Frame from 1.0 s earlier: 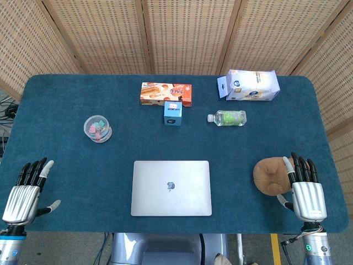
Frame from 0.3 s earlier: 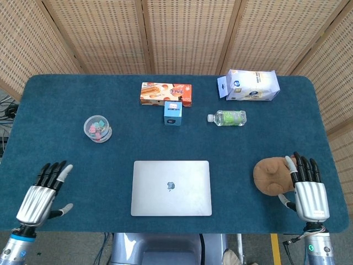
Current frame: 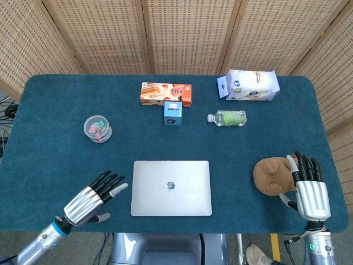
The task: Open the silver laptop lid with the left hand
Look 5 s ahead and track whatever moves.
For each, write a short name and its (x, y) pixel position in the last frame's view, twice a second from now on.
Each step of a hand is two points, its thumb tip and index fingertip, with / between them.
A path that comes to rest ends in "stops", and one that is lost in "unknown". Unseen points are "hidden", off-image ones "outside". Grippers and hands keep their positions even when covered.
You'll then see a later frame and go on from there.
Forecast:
silver laptop: (171, 188) (171, 188) (171, 188) (171, 188) (171, 188) (171, 188) (174, 181) (176, 167) (174, 164) stops
left robot hand: (110, 215)/(127, 185) (140, 224)/(167, 203) (157, 225)/(187, 208) (164, 219)/(193, 202) (170, 220)/(200, 203) (172, 218)/(201, 200) (175, 207)/(202, 192) (180, 181)/(201, 162) (174, 174)/(195, 153) stops
right robot hand: (281, 194)/(287, 156) (282, 193)/(289, 155) (283, 193)/(291, 154) (285, 192)/(294, 153) (285, 192)/(295, 153) (285, 192)/(296, 153) (285, 193)/(295, 153) (284, 193)/(293, 153) (273, 196)/(274, 157) (247, 189)/(237, 172) (228, 191)/(213, 180)

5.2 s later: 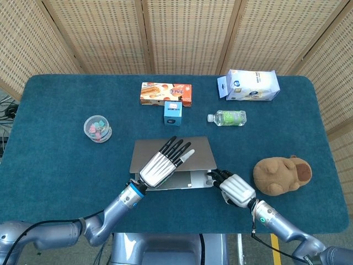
silver laptop: (173, 164) (173, 164) (173, 164) (173, 164) (173, 164) (173, 161) (173, 157) (173, 153) stops
left robot hand: (174, 172)/(194, 150) (174, 171)/(194, 149) (174, 169)/(194, 146) (172, 160)/(194, 138) (172, 146)/(194, 122) (172, 137)/(193, 111) (172, 129)/(192, 102) (170, 123)/(188, 96) (166, 117)/(183, 90) (163, 115)/(178, 87) (162, 119)/(178, 87)
right robot hand: (222, 193)/(207, 183) (216, 194)/(200, 185) (214, 193)/(200, 185) (213, 194)/(199, 186) (212, 194)/(198, 187) (212, 194)/(198, 187) (212, 194)/(199, 188) (213, 194)/(200, 189) (213, 194)/(200, 189) (213, 194)/(201, 189) (212, 193)/(199, 185)

